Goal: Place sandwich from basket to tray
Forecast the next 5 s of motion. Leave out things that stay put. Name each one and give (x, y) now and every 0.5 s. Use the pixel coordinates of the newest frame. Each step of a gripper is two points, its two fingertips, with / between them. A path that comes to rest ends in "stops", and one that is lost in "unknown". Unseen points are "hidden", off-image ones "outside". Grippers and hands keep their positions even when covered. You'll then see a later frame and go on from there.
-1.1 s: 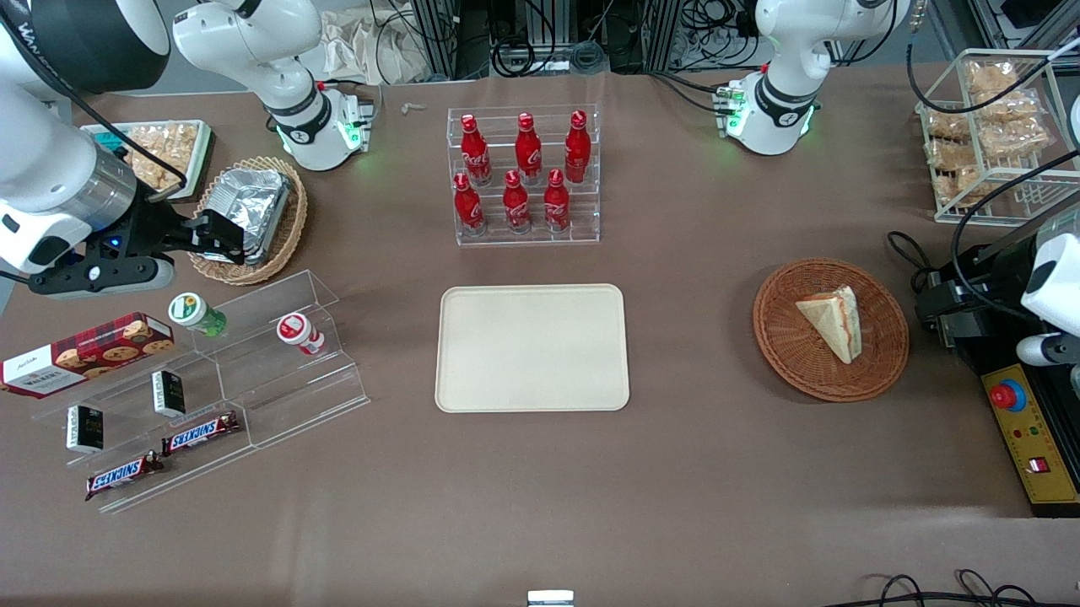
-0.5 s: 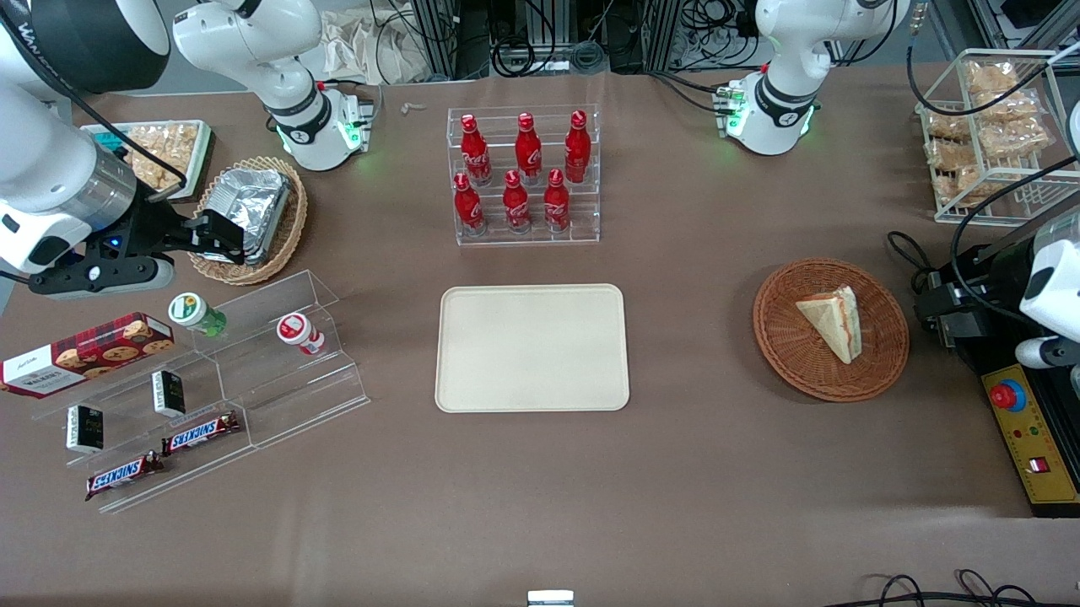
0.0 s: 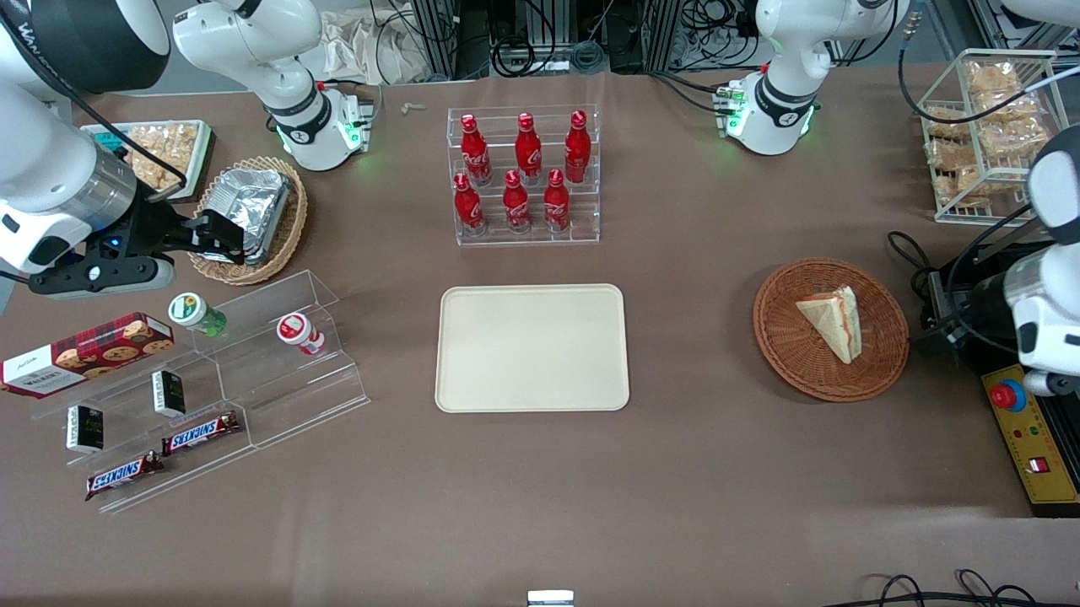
triangular sandwich: (834, 320) (834, 320) (834, 320) (834, 320) (834, 321) (837, 323) (856, 325) (841, 321) (715, 325) (628, 345) (607, 351)
gripper: (914, 347)/(960, 313) (866, 343)/(898, 306) (835, 331)/(864, 297) (827, 327)/(856, 295) (824, 329)/(850, 299) (830, 323)/(841, 311) (860, 319)/(867, 312) (847, 314)/(857, 308) (714, 302)/(725, 300) (627, 332)/(637, 330) (610, 338)/(618, 337)

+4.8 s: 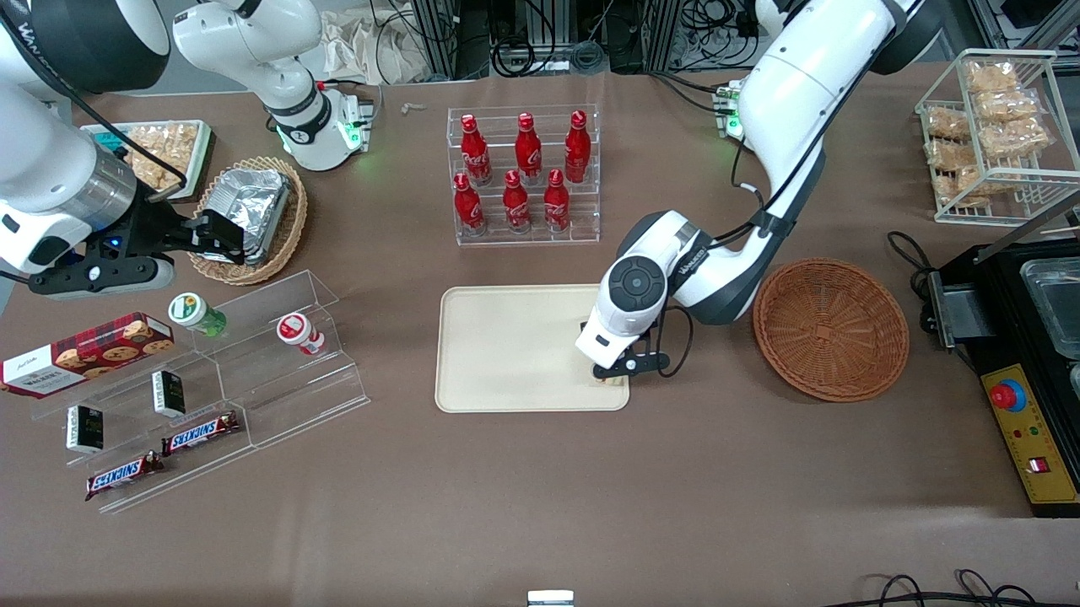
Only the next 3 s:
gripper: (611, 336)/(620, 334) (601, 344)/(622, 340) (588, 356)/(633, 347) (670, 392)/(716, 366) (764, 392)/(811, 362) (863, 324)/(918, 307) (920, 289)/(983, 286)

